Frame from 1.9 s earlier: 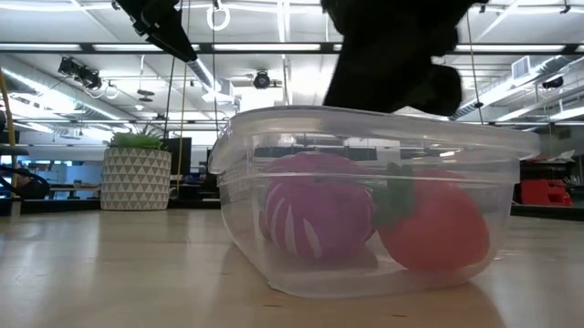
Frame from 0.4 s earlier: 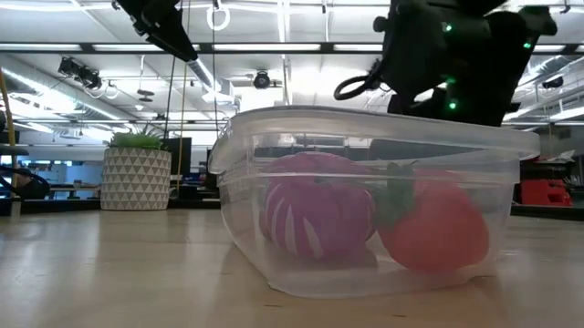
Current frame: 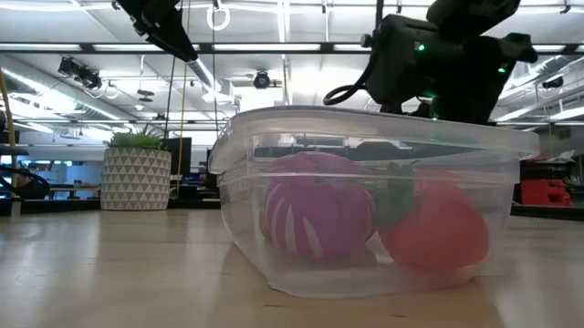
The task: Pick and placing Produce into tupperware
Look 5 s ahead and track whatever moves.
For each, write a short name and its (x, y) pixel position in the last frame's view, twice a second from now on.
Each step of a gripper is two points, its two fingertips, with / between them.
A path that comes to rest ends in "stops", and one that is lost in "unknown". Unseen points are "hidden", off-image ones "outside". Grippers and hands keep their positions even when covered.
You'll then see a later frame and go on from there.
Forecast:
clear plastic tupperware: (370, 200) (370, 200) (370, 200) (370, 200) (373, 195) (376, 190) (387, 188) (398, 178) (303, 119) (305, 152) (307, 186)
purple striped toy onion: (319, 206) (319, 206) (319, 206) (319, 206) (322, 205) (325, 203) (343, 202) (379, 189) (278, 133) (289, 162) (301, 192)
red toy strawberry with green leaves: (430, 220) (430, 220) (430, 220) (430, 220) (431, 220) (433, 220) (448, 218) (475, 203) (368, 168) (366, 185) (364, 201)
large round red toy fruit: (301, 199) (301, 199) (301, 199) (301, 199) (304, 196) (307, 194) (315, 193) (315, 186) (236, 134) (252, 162) (267, 190)
small red toy berry: hidden hidden hidden (327, 65) hidden hidden hidden (265, 211) (188, 152) (211, 181) (234, 210)
robot's right gripper: (400, 220)/(422, 218) (394, 224)/(411, 222) (389, 219)/(400, 219) (293, 92)/(305, 102) (347, 99)/(365, 120) (374, 142)/(396, 163) (428, 164)/(443, 175) (451, 177)/(455, 179) (348, 140)/(353, 145) (339, 171)/(348, 174) (322, 172)/(340, 177)

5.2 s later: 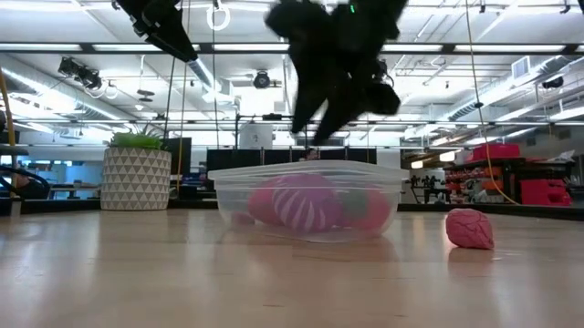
small wrinkled pink-red toy produce: (470, 229) (470, 229) (470, 229) (481, 232) (476, 232) (465, 231) (408, 188) (351, 145) hidden hidden hidden
robot's left gripper: (187, 60)/(196, 59) (187, 60)/(196, 59) (187, 60)/(196, 59) (187, 60)/(196, 59) (187, 60)/(196, 59) (187, 60)/(196, 59) (187, 61)/(196, 59) (187, 61)/(196, 59) (187, 61)/(196, 59) (187, 60)/(196, 59) (178, 67)/(185, 67)
robot's right gripper: (296, 135)/(315, 146) (451, 53)/(475, 85) (476, 172)/(499, 179) (453, 223)/(476, 230) (484, 222)/(507, 232) (461, 222)/(476, 227) (480, 195)/(494, 199) (372, 92)/(383, 100) (316, 152)/(332, 162) (312, 134)/(331, 149) (331, 103)/(344, 118)

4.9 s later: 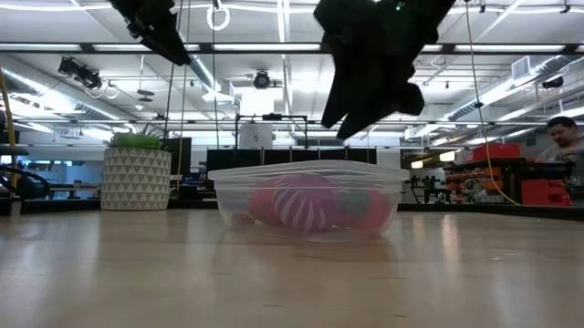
robot's left gripper: (183, 63)/(191, 62) (134, 84)/(143, 83) (106, 47)/(109, 28) (99, 42)/(102, 21) (99, 42)/(103, 23) (100, 45)/(106, 24) (117, 76)/(125, 62) (81, 17)/outside outside (142, 44)/(107, 6) (144, 70)/(111, 34)
robot's right gripper: (322, 126)/(337, 138) outside/(383, 7) outside/(414, 22) (476, 12)/(457, 36) (494, 12)/(474, 32) (497, 14)/(476, 34) (492, 23)/(473, 41) (492, 24)/(472, 44) (490, 37)/(470, 55) (490, 44)/(470, 61) (490, 45)/(470, 62)

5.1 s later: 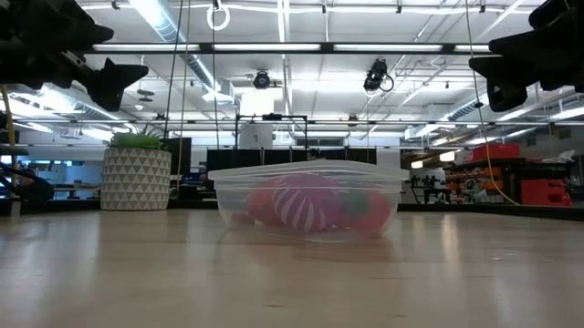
robot's left gripper: (146, 70)/(112, 36) (145, 86)/(111, 54) (145, 103)/(111, 82) (146, 102)/(111, 83) (147, 100)/(111, 81) stops

